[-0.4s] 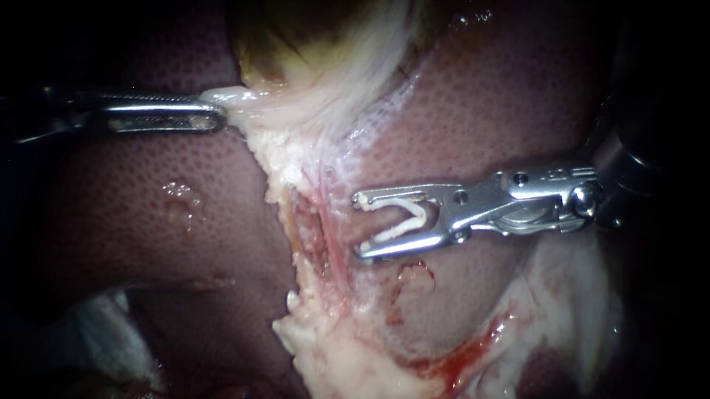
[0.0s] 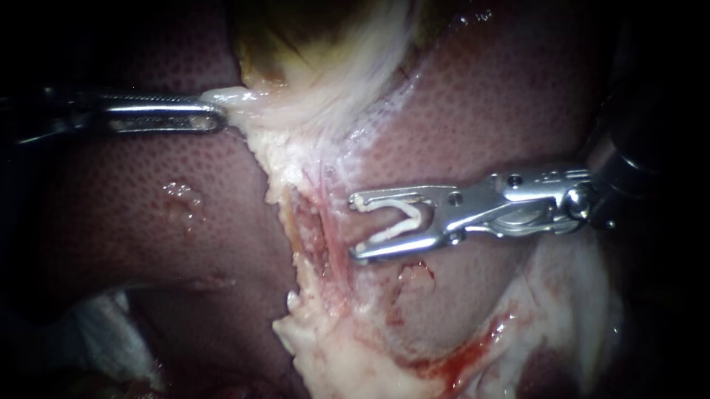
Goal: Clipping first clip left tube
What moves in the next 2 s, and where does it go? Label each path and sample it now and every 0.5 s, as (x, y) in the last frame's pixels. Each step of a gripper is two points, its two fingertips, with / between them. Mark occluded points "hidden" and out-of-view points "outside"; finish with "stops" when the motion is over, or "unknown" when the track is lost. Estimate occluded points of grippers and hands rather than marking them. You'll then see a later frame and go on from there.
white surgical clip: (389, 223) (339, 248) (315, 266) (301, 278) (299, 282)
right gripper: (349, 201)/(352, 256) (304, 228)/(305, 280) (281, 249)/(284, 298) (265, 273)/(266, 297) (264, 283)/(264, 296)

